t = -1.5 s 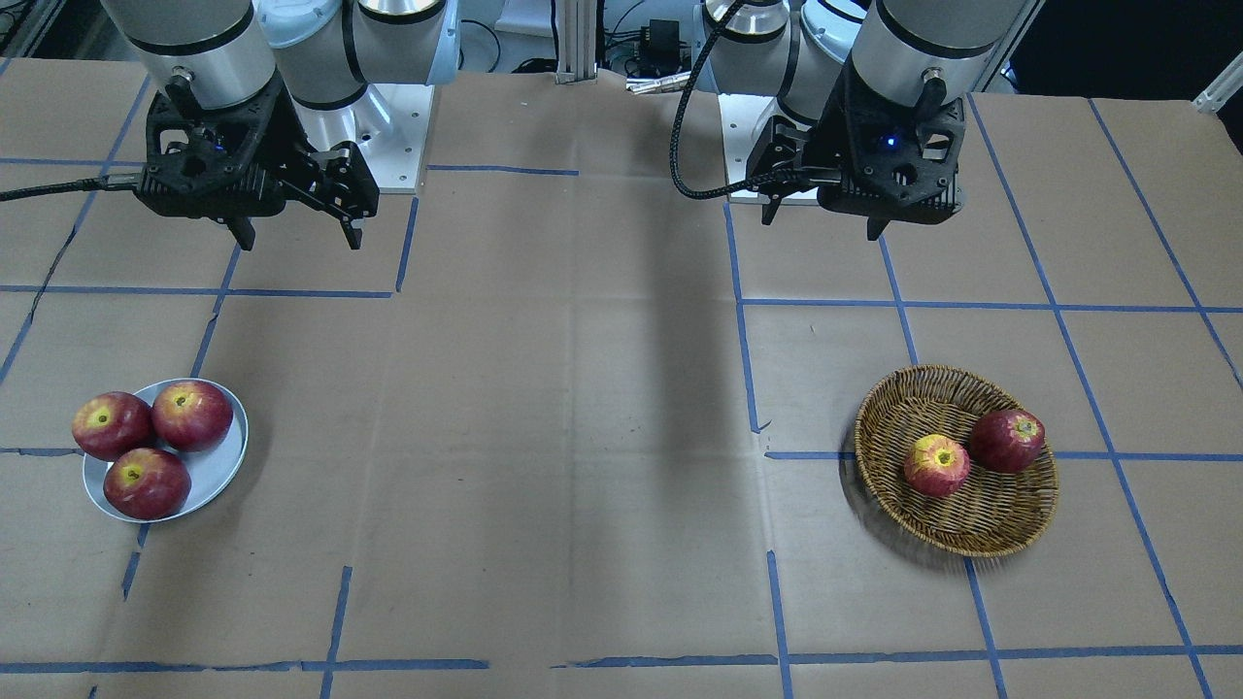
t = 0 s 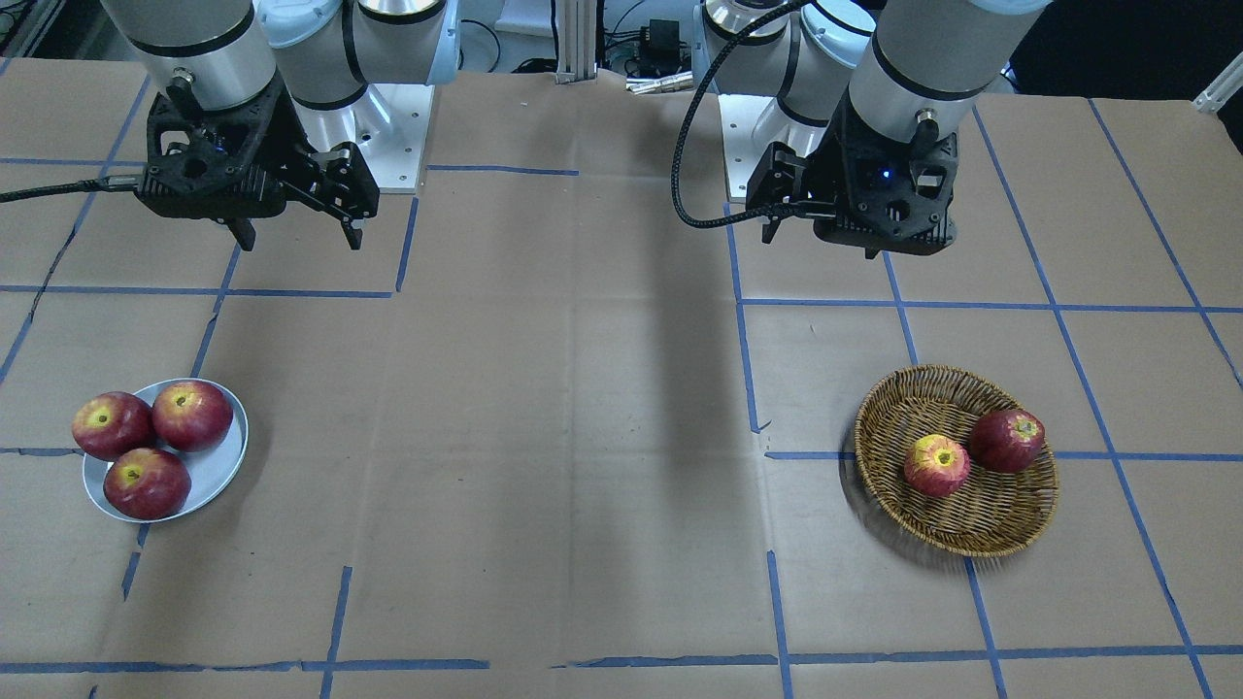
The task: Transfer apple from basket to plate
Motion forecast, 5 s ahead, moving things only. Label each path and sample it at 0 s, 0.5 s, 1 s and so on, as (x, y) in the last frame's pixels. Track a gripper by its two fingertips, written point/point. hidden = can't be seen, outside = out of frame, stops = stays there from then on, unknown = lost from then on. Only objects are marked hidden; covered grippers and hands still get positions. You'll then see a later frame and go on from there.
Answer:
red-yellow apple: (936, 464) (936, 464) (936, 464) (936, 464) (936, 464) (936, 464) (936, 464) (936, 464) (936, 464) (895, 445) (847, 422)
robot's left gripper: (865, 265)/(773, 250) (928, 336)/(839, 320) (996, 400)/(912, 381) (1016, 450)/(938, 425) (1001, 471)/(929, 439) (991, 479)/(922, 448) (986, 481)/(917, 452) (973, 481)/(907, 451) (953, 473)/(904, 452) (966, 462)/(922, 445) (927, 415)/(879, 402)

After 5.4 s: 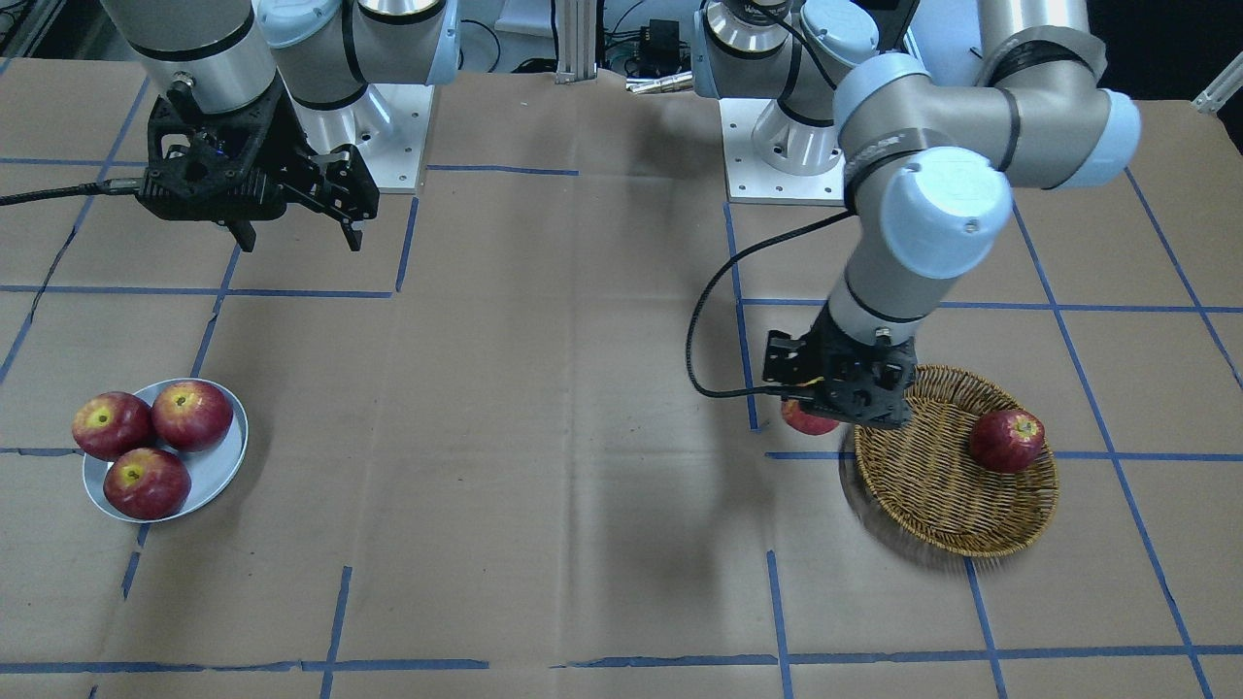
red-yellow apple: (812, 406) (671, 437) (567, 460) stops
robot's left gripper: (808, 406)/(759, 397) (638, 447)/(590, 441) (588, 463)/(543, 458) (591, 456)/(548, 451) (594, 454)/(549, 449) (608, 451)/(537, 443) (667, 418)/(585, 412) (852, 300)/(760, 289) (928, 225)/(829, 216) (936, 194)/(836, 185) (933, 191)/(833, 181)
robot's right gripper: (354, 244)/(256, 244) (354, 244)/(257, 244) (354, 244)/(257, 244) (354, 244)/(257, 244) (354, 244)/(256, 244) (354, 244)/(257, 244) (354, 245)/(257, 245) (359, 258)/(261, 258) (475, 312)/(379, 312) (616, 403)/(529, 401) (611, 444)/(532, 439)

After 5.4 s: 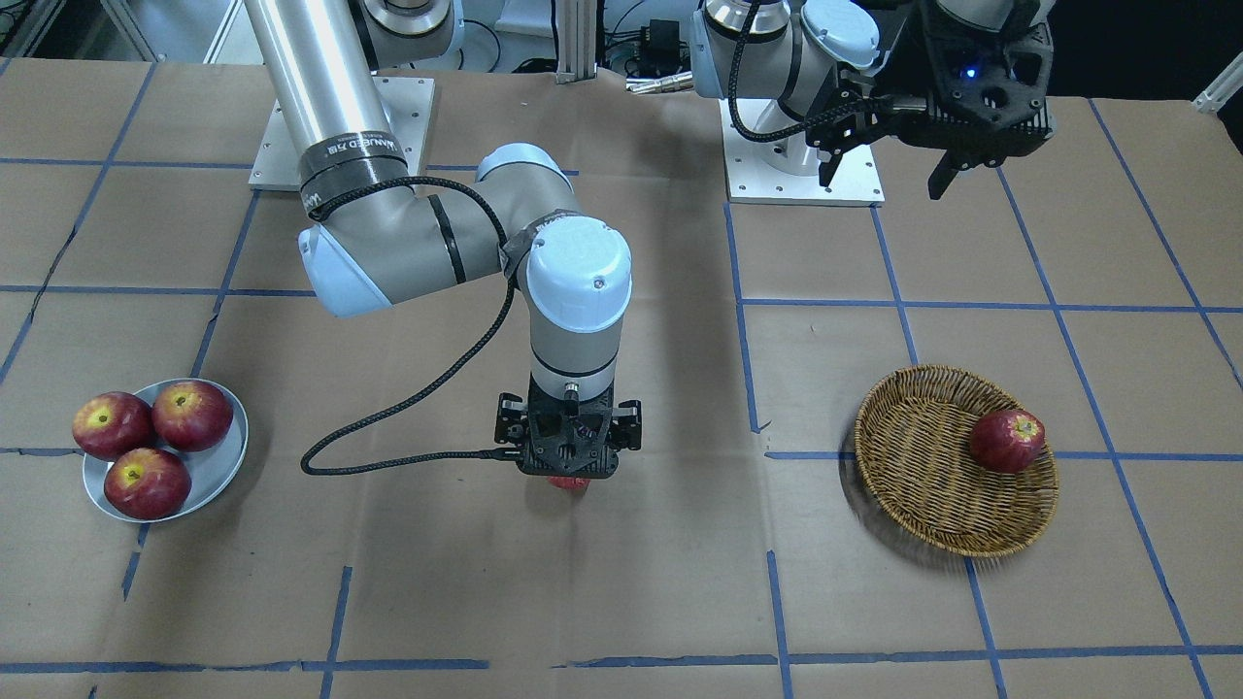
red-yellow apple: (569, 458) (567, 457) (555, 449) (542, 441) (482, 429) (258, 402) (136, 397) (79, 401) (96, 411) (114, 421) (118, 423)
robot's right gripper: (601, 457)/(526, 452) (598, 463)/(528, 457) (600, 460)/(531, 456) (588, 466)/(542, 463) (529, 426)/(475, 422) (312, 395)/(252, 395) (123, 381)/(62, 384) (129, 402)/(76, 408) (149, 410)/(94, 417) (154, 407)/(69, 415) (120, 388)/(22, 397)

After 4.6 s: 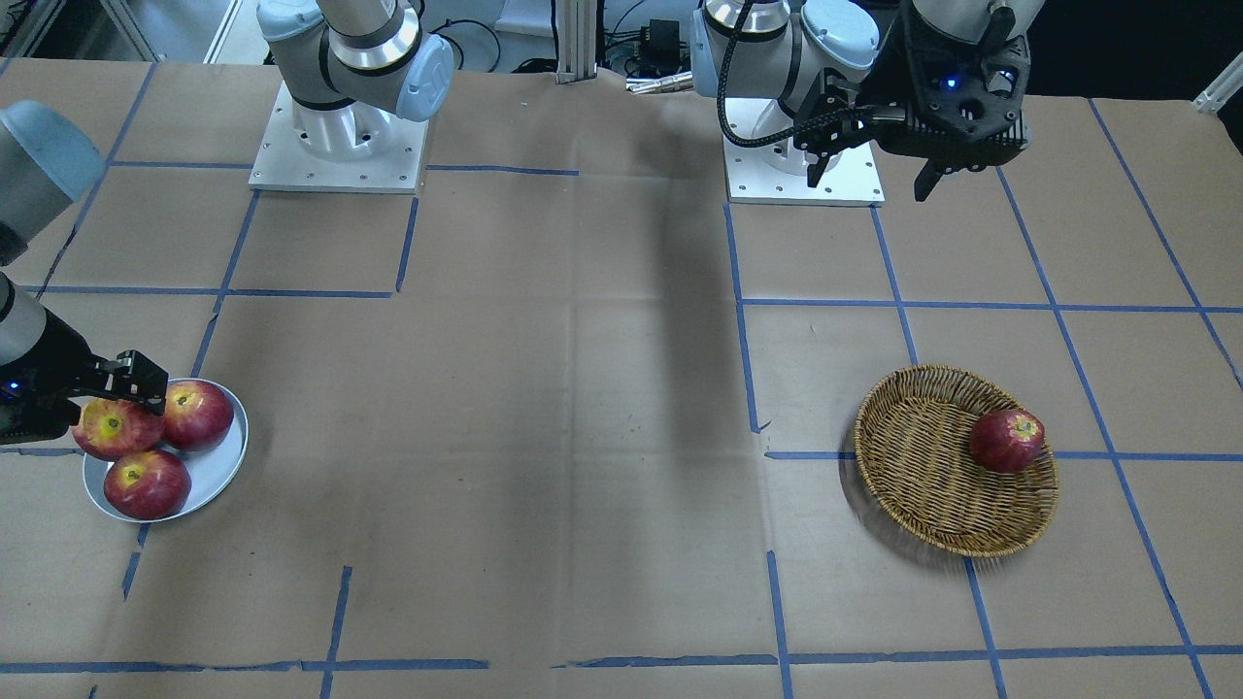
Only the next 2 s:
robot's left gripper: (911, 196)/(814, 183) (908, 196)/(812, 183) (878, 200)/(782, 183) (867, 200)/(771, 182) (866, 198)/(771, 180)
robot's right gripper: (148, 406)/(62, 415) (119, 366)/(18, 377) (227, 260)/(121, 270) (349, 217)/(249, 223) (357, 219)/(258, 225)

